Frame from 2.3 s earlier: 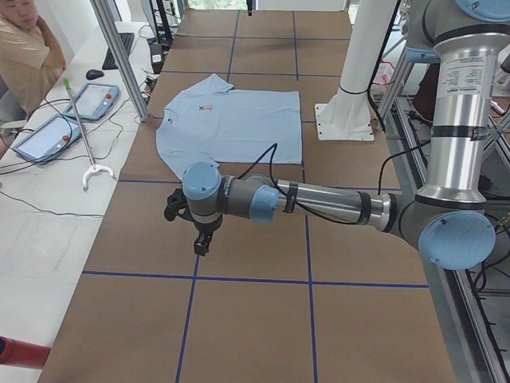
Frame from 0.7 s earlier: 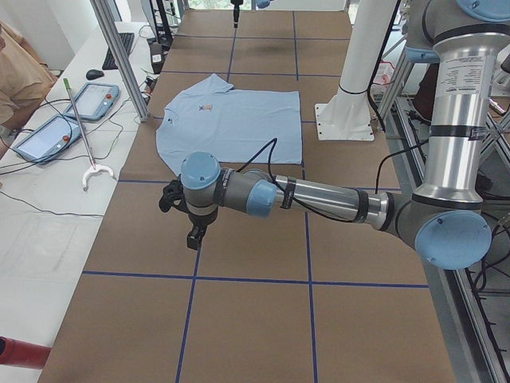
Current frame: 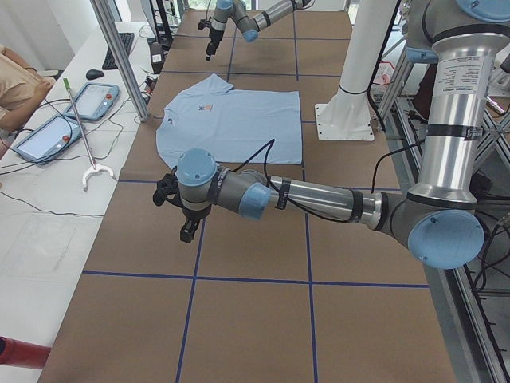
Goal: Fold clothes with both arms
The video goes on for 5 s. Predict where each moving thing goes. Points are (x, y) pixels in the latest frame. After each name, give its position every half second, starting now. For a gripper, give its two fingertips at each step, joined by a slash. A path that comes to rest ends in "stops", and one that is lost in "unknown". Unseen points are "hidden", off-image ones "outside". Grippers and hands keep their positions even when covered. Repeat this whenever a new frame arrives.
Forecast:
robot's left gripper: (191, 237)/(203, 211) (187, 248)/(200, 223) (187, 248)/(200, 223) (187, 247)/(201, 222) (187, 247)/(201, 222) (187, 247)/(201, 222) (187, 246)/(201, 221) (187, 246)/(201, 221) (184, 231)/(198, 207) (189, 195)/(198, 174) (185, 184)/(191, 166)
robot's right gripper: (210, 61)/(214, 56) (204, 70)/(211, 65) (208, 75)/(214, 70) (210, 77)/(214, 73) (213, 76)/(215, 74) (214, 78)/(214, 78) (204, 83)/(204, 83) (196, 90)/(197, 90) (195, 96)/(201, 94) (204, 78)/(211, 76) (218, 62)/(225, 62)

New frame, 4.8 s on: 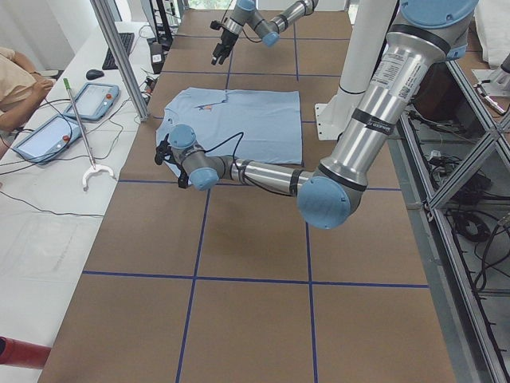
robot's left gripper: (186, 184)/(192, 165) (185, 187)/(191, 171) (185, 188)/(190, 174) (186, 189)/(189, 177) (187, 188)/(190, 178) (188, 187)/(191, 178) (188, 179)/(189, 176) (196, 152)/(196, 151) (205, 135)/(205, 135) (205, 132)/(205, 125) (227, 119)/(226, 101)
robot's right gripper: (214, 66)/(221, 65) (222, 59)/(228, 59) (223, 59)/(229, 59) (222, 59)/(229, 59) (222, 59)/(229, 59) (222, 59)/(229, 59) (222, 58)/(228, 58) (223, 58)/(229, 58) (223, 58)/(229, 58) (223, 58)/(230, 58) (241, 65)/(247, 65)

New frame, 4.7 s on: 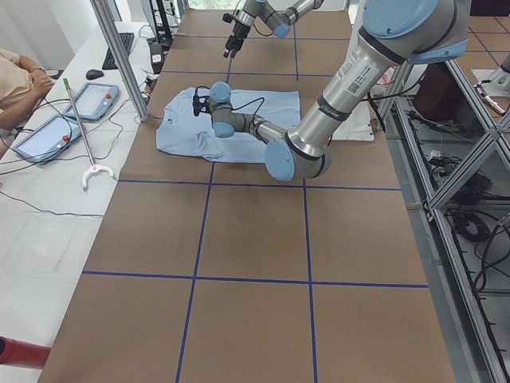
robot's left gripper: (212, 126)/(212, 113) (234, 117)/(233, 98) (247, 119)/(246, 99) (248, 122)/(247, 102) (248, 123)/(247, 102) (249, 125)/(248, 104) (249, 127)/(248, 106) (249, 127)/(248, 107) (252, 128)/(250, 108) (271, 142)/(268, 124) (288, 153)/(283, 137)
robot's right gripper: (225, 59)/(232, 59) (256, 71)/(261, 69) (290, 86)/(296, 82) (294, 93)/(300, 88) (294, 93)/(299, 89) (294, 94)/(298, 90) (294, 94)/(297, 92) (295, 93)/(296, 93) (295, 90)/(296, 90) stops

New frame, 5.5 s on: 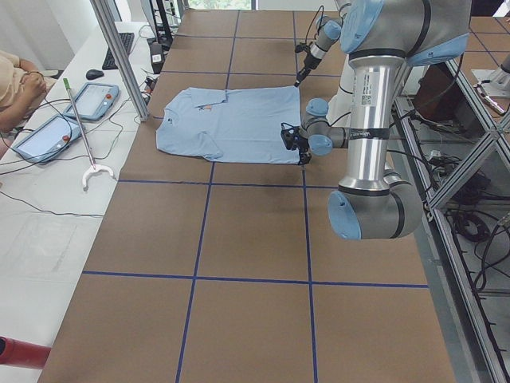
light blue t-shirt: (230, 124) (230, 124) (230, 124) (231, 124) (232, 123) (233, 122) (226, 123) (216, 123) (208, 124) (204, 124) (204, 124)
robot's left gripper: (299, 164)/(293, 150) (300, 166)/(294, 154) (300, 166)/(295, 155) (300, 165)/(297, 158) (302, 157)/(302, 157) (305, 145)/(305, 145) (299, 137)/(299, 137) (257, 134)/(257, 134) (216, 138)/(216, 138) (194, 140)/(194, 139) (188, 143)/(188, 143)
robot's right gripper: (296, 88)/(296, 87) (296, 88)/(296, 88) (296, 88)/(296, 88) (296, 88)/(296, 88) (296, 87)/(296, 87) (297, 80)/(297, 80) (292, 74)/(292, 74) (261, 68)/(261, 68) (225, 69)/(225, 68) (206, 74)/(207, 74) (202, 77)/(203, 77)

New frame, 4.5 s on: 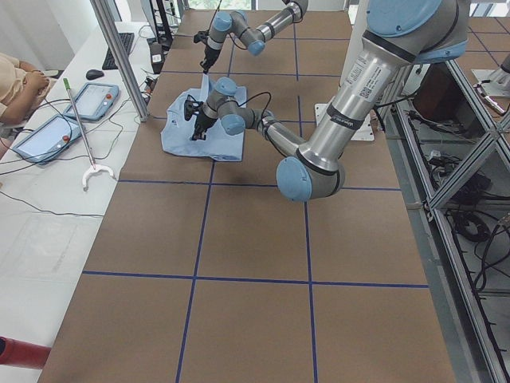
light blue t-shirt: (204, 124) (204, 124) (203, 124) (203, 124) (203, 124) (203, 124) (203, 124) (203, 124) (203, 124) (222, 117) (240, 110)
robot's left gripper: (193, 140)/(193, 139) (188, 144)/(188, 143) (185, 147)/(185, 146) (183, 148)/(183, 148) (182, 152)/(181, 148) (186, 146)/(185, 141) (187, 146)/(187, 141) (187, 146)/(187, 141) (188, 146)/(187, 141) (188, 146)/(188, 140) (190, 138)/(190, 133)
robot's right gripper: (206, 74)/(206, 74) (202, 77)/(203, 77) (200, 78)/(200, 78) (197, 81)/(198, 80) (195, 81)/(201, 77) (222, 80)/(230, 77) (234, 88)/(243, 85) (236, 91)/(244, 88) (239, 91)/(241, 89) (244, 87)/(244, 87) (281, 71)/(281, 71)

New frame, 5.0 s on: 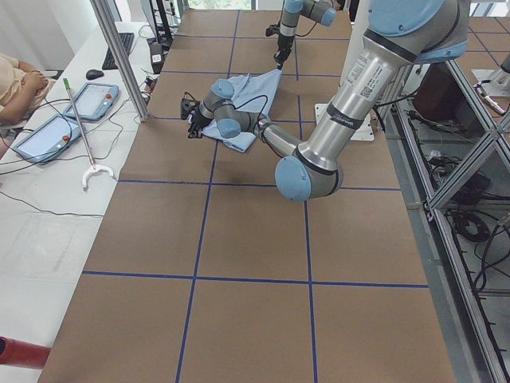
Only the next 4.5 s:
light blue t-shirt: (238, 110) (262, 105) (265, 105) (265, 105) (265, 105) (265, 105) (265, 105) (262, 106) (254, 109) (243, 111)
robot's left gripper: (190, 139)/(190, 133) (198, 132)/(198, 127) (227, 127)/(226, 121) (258, 132)/(255, 126) (259, 139)/(256, 133) (258, 143)/(255, 137) (258, 144)/(255, 139) (252, 141)/(252, 141) (224, 138)/(224, 138) (193, 129)/(193, 129)
robot's right gripper: (277, 72)/(277, 72) (312, 70)/(314, 67) (292, 62)/(301, 56) (266, 63)/(277, 59) (263, 64)/(274, 60) (263, 65)/(274, 60) (263, 66)/(274, 61) (262, 66)/(273, 61) (261, 66)/(272, 61) (257, 66)/(268, 64)

